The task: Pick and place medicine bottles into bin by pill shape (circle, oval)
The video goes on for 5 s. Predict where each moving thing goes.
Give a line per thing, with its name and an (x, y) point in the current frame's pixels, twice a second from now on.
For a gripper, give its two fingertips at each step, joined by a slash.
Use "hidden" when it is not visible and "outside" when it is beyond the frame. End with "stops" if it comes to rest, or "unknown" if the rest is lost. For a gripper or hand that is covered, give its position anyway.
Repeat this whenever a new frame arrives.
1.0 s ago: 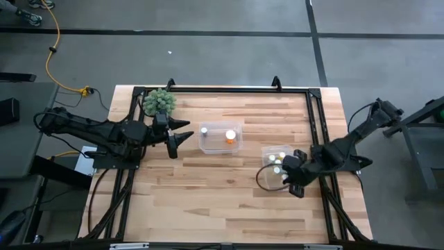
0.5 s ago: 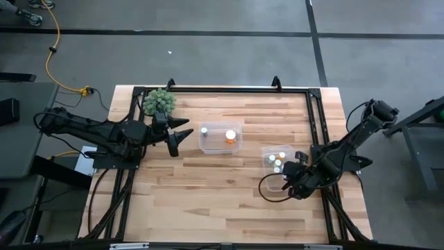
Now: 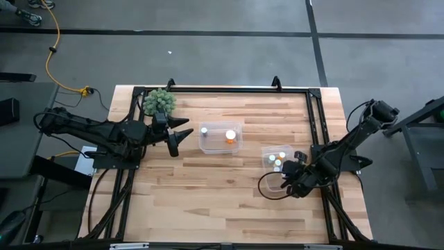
robot's left gripper: (189, 120)/(193, 129) (189, 120)/(193, 129) (190, 121)/(193, 130) (193, 127)/(194, 137) (193, 127)/(194, 138) (185, 128)/(185, 128) (167, 129)/(167, 129) (171, 140)/(171, 140) (174, 144)/(174, 144) stops
robot's right gripper: (283, 177)/(284, 173) (281, 177)/(283, 172) (283, 179)/(285, 170) (254, 158)/(256, 149) (234, 142)/(233, 132) (234, 141)/(233, 136) (234, 138)/(234, 138) (234, 138)/(234, 138) (240, 143)/(240, 143) (275, 151)/(275, 151) (286, 154)/(286, 154)

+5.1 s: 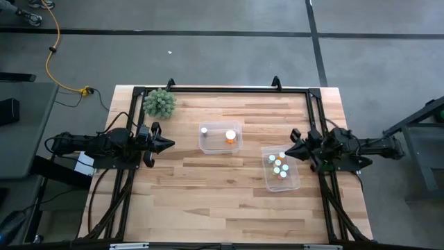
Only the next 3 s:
robot's right gripper: (285, 153)/(285, 153) (278, 146)/(278, 146) stops

